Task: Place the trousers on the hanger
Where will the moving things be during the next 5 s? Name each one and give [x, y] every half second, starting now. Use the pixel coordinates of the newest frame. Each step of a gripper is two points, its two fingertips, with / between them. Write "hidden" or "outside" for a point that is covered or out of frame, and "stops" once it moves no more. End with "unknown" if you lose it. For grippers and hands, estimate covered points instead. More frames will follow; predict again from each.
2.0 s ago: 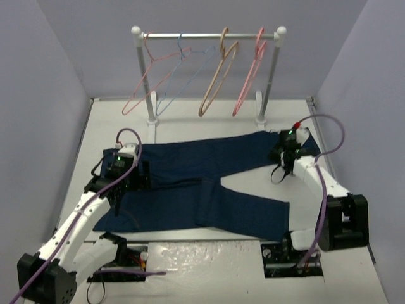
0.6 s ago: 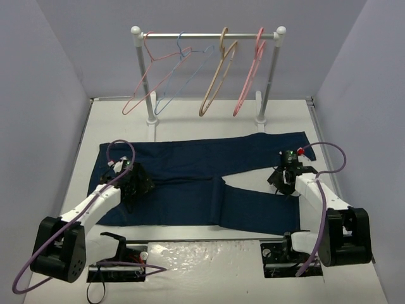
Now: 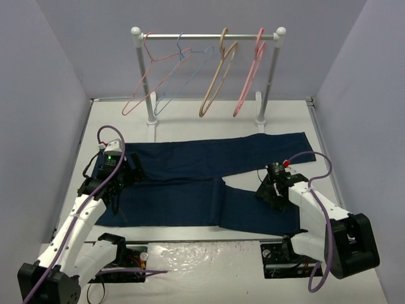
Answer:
left gripper: [135, 153]/[110, 162] [134, 156]/[107, 160] [136, 157]/[107, 160] [138, 166]/[113, 170] [125, 158]/[99, 166] [123, 156]/[99, 165] [124, 154]/[105, 156] [126, 153]/[113, 136] [128, 149]/[113, 132] [123, 147]/[106, 128] [121, 151]/[102, 130]
right gripper: [257, 195]/[278, 211] [276, 175]/[294, 194] [291, 166]/[308, 184] [230, 182]/[252, 186] [196, 194]/[203, 216] [197, 191]/[212, 205] [220, 163]/[245, 166] [268, 146]/[284, 157] [287, 144]/[300, 159] [289, 144]/[303, 160] [284, 147]/[301, 165]

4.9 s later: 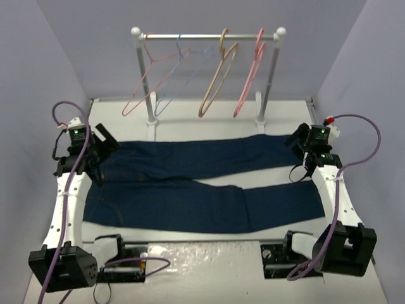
dark blue denim trousers: [198, 182] [200, 181] [201, 180] [202, 179] [201, 178] [201, 178] [202, 179] [203, 179] [203, 174] stops
left gripper: [118, 146]/[99, 125] [138, 182]/[122, 162] [141, 185]/[126, 166] [135, 187]/[119, 186] [126, 198]/[109, 227] [124, 200]/[113, 220] [116, 189]/[115, 193] [118, 188]/[117, 191] [121, 185]/[119, 188] [126, 182]/[124, 185] [128, 182]/[127, 185]
right gripper: [285, 144]/[302, 161] [274, 171]/[294, 191] [278, 175]/[297, 196] [273, 173]/[294, 192] [260, 174]/[283, 188] [256, 175]/[280, 188] [266, 179]/[290, 197] [274, 177]/[296, 194] [281, 160]/[299, 178] [289, 171]/[309, 198] [297, 184]/[312, 205]

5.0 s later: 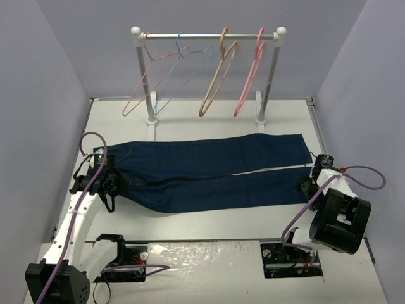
dark blue denim trousers: [203, 174] [203, 174] [204, 164] [197, 174] [183, 182] [185, 181] [185, 181] [185, 182] [185, 182] [192, 190] [193, 193]
left gripper: [128, 182]/[127, 185] [126, 183]/[125, 186] [110, 171]/[108, 174] [94, 196]/[92, 199] [100, 195]/[99, 198] [111, 182]/[109, 185] [110, 178]/[105, 184] [114, 174]/[97, 190] [120, 178]/[99, 198] [124, 178]/[102, 202] [127, 185]/[107, 206]
right gripper: [298, 184]/[312, 205] [303, 187]/[308, 195] [318, 165]/[320, 170] [319, 161]/[320, 165] [310, 161]/[312, 164] [292, 149]/[295, 151] [277, 128]/[285, 133] [280, 130]/[298, 142] [284, 143]/[298, 156] [305, 170]/[316, 184] [255, 169]/[273, 176]

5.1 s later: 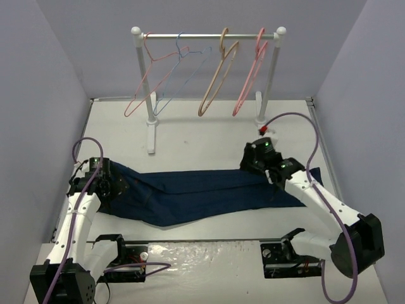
dark blue denim trousers: [193, 193] [193, 193] [197, 185] [196, 184] [196, 184] [196, 184] [196, 184] [196, 184] [197, 185] stops
left gripper: [128, 187]/[108, 206] [132, 189]/[106, 215] [134, 172]/[109, 193] [117, 140]/[98, 165] [126, 129]/[107, 156] [128, 127]/[113, 150] [124, 136]/[114, 150] [119, 146]/[116, 150] [106, 157]/[103, 158] [95, 173]/[93, 175] [93, 181]/[90, 183]
right gripper: [242, 167]/[261, 173] [223, 190]/[232, 197] [241, 185]/[252, 193] [233, 187]/[253, 188] [237, 190]/[257, 190] [241, 190]/[258, 191] [242, 190]/[259, 191] stops

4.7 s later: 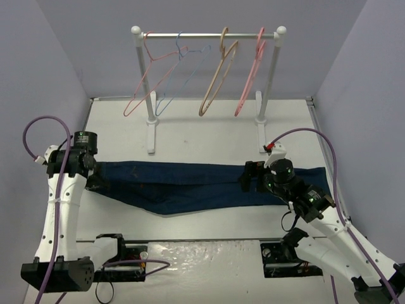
dark blue denim trousers: [197, 186] [196, 189] [192, 192] [189, 194] [187, 194] [187, 193] [191, 188] [195, 182] [197, 179] stops
left gripper: [93, 181]/[90, 183] [93, 182]/[90, 184] [90, 179]/[87, 181] [85, 181]/[82, 182] [90, 165]/[79, 171] [99, 157]/[82, 167] [124, 161]/[105, 173] [149, 165]/[128, 178] [157, 160]/[131, 173] [149, 162]/[114, 168] [145, 163]/[108, 166]
right gripper: [244, 191]/[261, 192] [244, 193]/[261, 193] [244, 194]/[260, 194] [243, 193]/[259, 194] [234, 190]/[250, 189] [228, 186]/[244, 185] [241, 177]/[257, 182] [255, 168]/[271, 179] [278, 158]/[294, 174] [302, 164]/[312, 182] [312, 169]/[319, 185]

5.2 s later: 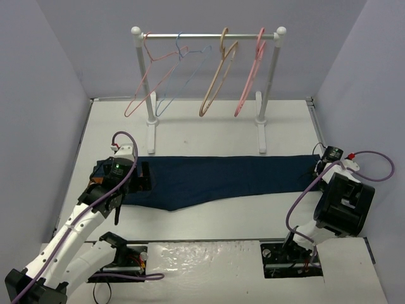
dark blue denim trousers: [197, 179] [197, 179] [196, 179] [199, 178] [244, 165] [236, 172] [228, 171] [218, 172] [214, 174] [211, 175] [211, 176]
right gripper: [314, 171]/[320, 186] [313, 172]/[319, 184] [311, 173]/[315, 178] [311, 166]/[313, 170] [344, 109]/[347, 112] [294, 116]/[297, 119] [244, 132]/[247, 135] [210, 139]/[213, 141] [187, 147]/[190, 148] [172, 155]/[176, 155] [161, 167]/[165, 167]

